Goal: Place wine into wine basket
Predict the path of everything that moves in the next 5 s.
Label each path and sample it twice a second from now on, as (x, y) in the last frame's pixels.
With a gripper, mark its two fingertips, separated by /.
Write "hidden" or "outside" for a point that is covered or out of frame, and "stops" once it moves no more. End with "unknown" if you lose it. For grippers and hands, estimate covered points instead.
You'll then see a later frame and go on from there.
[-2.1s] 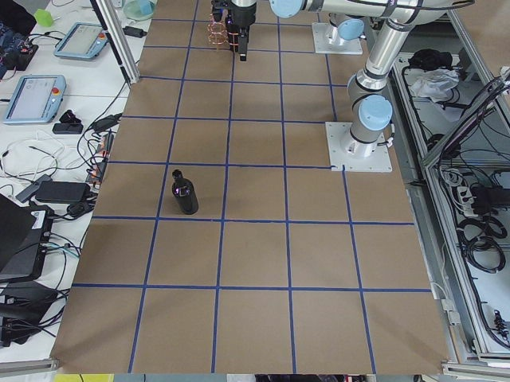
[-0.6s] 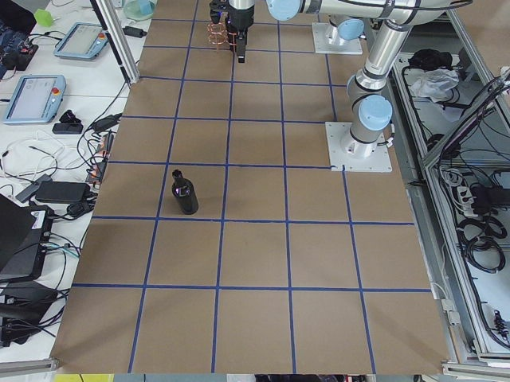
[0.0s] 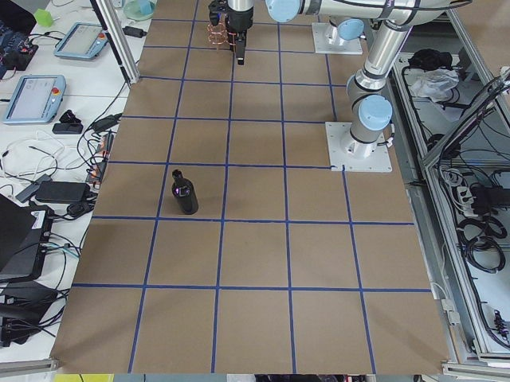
dark wine bottle: (185, 193) (185, 193) (185, 193) (185, 193) (185, 193) (185, 193) (185, 193) (185, 193) (185, 193) (186, 193) (192, 171)
robot's left gripper: (241, 64)/(243, 48) (229, 75)/(232, 58) (210, 110)/(215, 91) (198, 152)/(204, 130) (180, 172)/(187, 150) (172, 179)/(180, 157) (168, 184)/(176, 163) (170, 185)/(176, 167) (172, 186)/(178, 169) (174, 185)/(178, 172) (178, 180)/(180, 173)

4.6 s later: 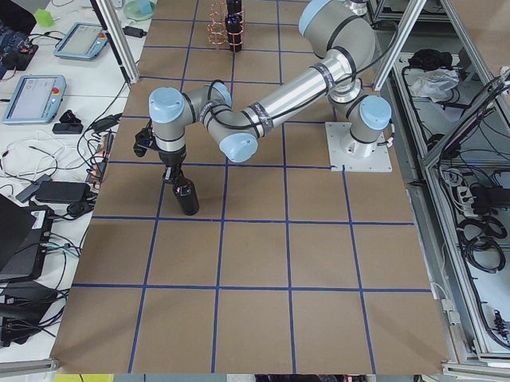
dark wine bottle: (186, 193) (194, 164) (202, 135) (214, 107) (236, 86) (243, 90) (250, 93) (255, 95) stops
robot's left gripper: (175, 183)/(178, 174) (179, 176)/(181, 169) (185, 129)/(186, 122) (208, 90)/(208, 84) (231, 71)/(231, 65) (246, 75)/(246, 70) (248, 78)/(248, 73) (248, 80)/(248, 75) (247, 79)/(248, 68) (242, 68)/(242, 53) (233, 80)/(230, 64)

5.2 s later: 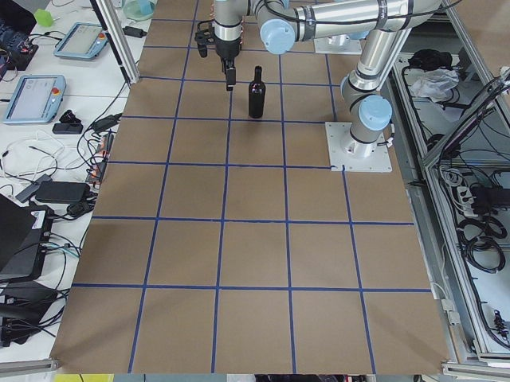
robot's left gripper: (230, 90)/(226, 72) (229, 110)/(223, 92) (231, 112)/(224, 95) (233, 114)/(226, 97) stops
robot's right gripper: outside (262, 24)/(265, 13) (264, 58)/(268, 46) (260, 72)/(263, 60) (256, 76)/(260, 64) (252, 80)/(256, 68) (251, 80)/(254, 70) (251, 80)/(254, 73) stops

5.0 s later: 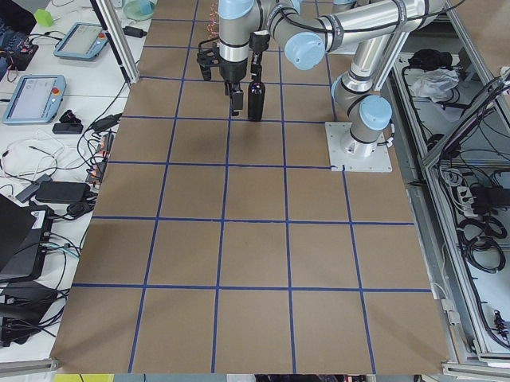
dark wine bottle: (256, 98) (255, 96) (257, 70) (259, 40) (259, 12) hidden hidden hidden hidden hidden hidden
robot's left gripper: (235, 115)/(228, 96) (240, 114)/(234, 95) (242, 105)/(237, 88) (239, 98)/(235, 81) (241, 92)/(237, 75) (242, 89)/(239, 72) (243, 91)/(240, 74) (240, 89)/(237, 71) (244, 72)/(242, 55) (248, 61)/(247, 44) (250, 58)/(249, 41)
robot's right gripper: (252, 79)/(253, 75) (250, 77)/(252, 73) (250, 56)/(251, 52) (253, 15)/(254, 12) outside outside outside outside outside outside outside

